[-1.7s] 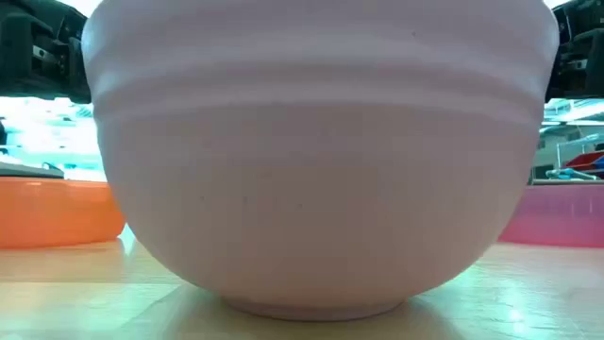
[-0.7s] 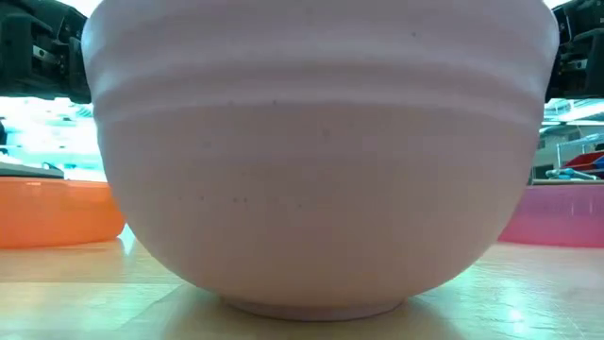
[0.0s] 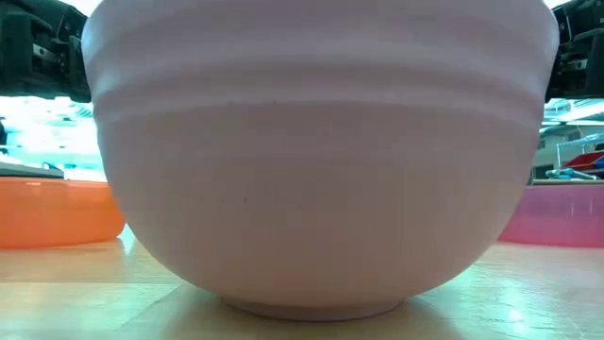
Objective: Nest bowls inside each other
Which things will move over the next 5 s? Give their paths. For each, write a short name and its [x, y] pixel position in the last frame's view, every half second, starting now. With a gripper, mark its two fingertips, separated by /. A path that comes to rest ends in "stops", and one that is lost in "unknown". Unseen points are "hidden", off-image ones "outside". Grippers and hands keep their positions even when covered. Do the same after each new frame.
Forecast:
left gripper: [118, 99]/[184, 99] [118, 76]/[186, 76] [118, 52]/[188, 52] [129, 40]/[200, 40] [140, 38]/[210, 38] [142, 38]/[212, 38] outside outside outside outside outside
right gripper: [453, 102]/[519, 102] [445, 77]/[513, 77] [437, 52]/[507, 52] [431, 37]/[502, 37] [429, 36]/[500, 36] [429, 46]/[500, 46] [435, 67]/[504, 67] [444, 92]/[510, 92] [454, 117]/[517, 117] [454, 145]/[516, 145] [453, 185]/[507, 185]

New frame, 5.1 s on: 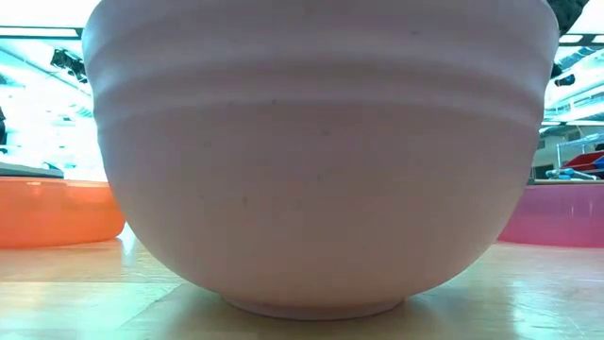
translucent magenta bowl: [563, 215] [585, 215] stops
right gripper: [453, 194]/[505, 194] [453, 203]/[510, 210] outside outside outside outside outside outside outside outside outside

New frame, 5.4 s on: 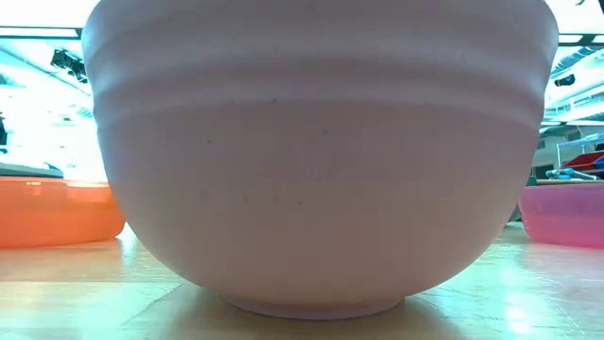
pale pink ridged bowl: [320, 140] [325, 134] [330, 129] [334, 125] stops

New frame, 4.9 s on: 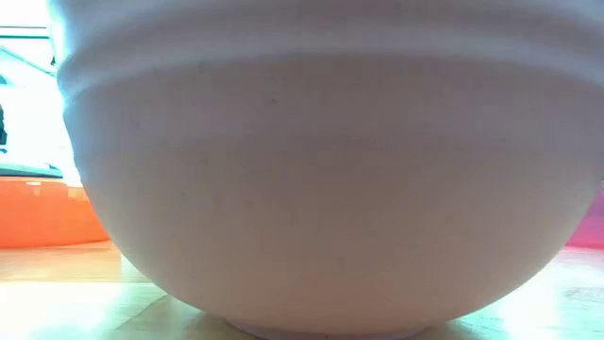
pale pink ridged bowl: [334, 125] [334, 125] [334, 125] [334, 125] [334, 125] [334, 125] [334, 125] [330, 118] [325, 109] [320, 101] [120, 103]
right gripper: outside outside outside outside outside outside outside outside outside [439, 80]/[444, 140] [428, 69]/[434, 133]

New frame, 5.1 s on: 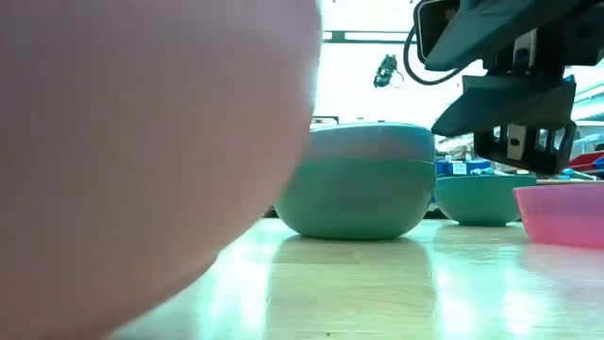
pale pink ridged bowl: [71, 104] [113, 127] [113, 127] [113, 127] [113, 127] [122, 125] [130, 123] [127, 120] [113, 102] [80, 73] [43, 48]
right gripper: [426, 66]/[432, 131] [437, 51]/[441, 121] [452, 61]/[425, 94] outside outside outside outside outside outside outside outside

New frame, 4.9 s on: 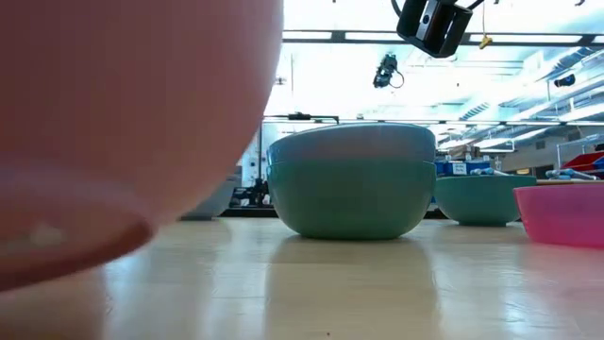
pale pink ridged bowl: [42, 52] [46, 32] [50, 13] [66, 0] [138, 15] [222, 38] [316, 42] [338, 96] [345, 125] [347, 150] [347, 164]
left gripper: outside outside outside outside outside [140, 28]/[155, 22] [263, 45]/[273, 40] [289, 103]/[299, 98] [294, 132]/[306, 128] [285, 134]/[327, 136] [277, 130]/[342, 138]

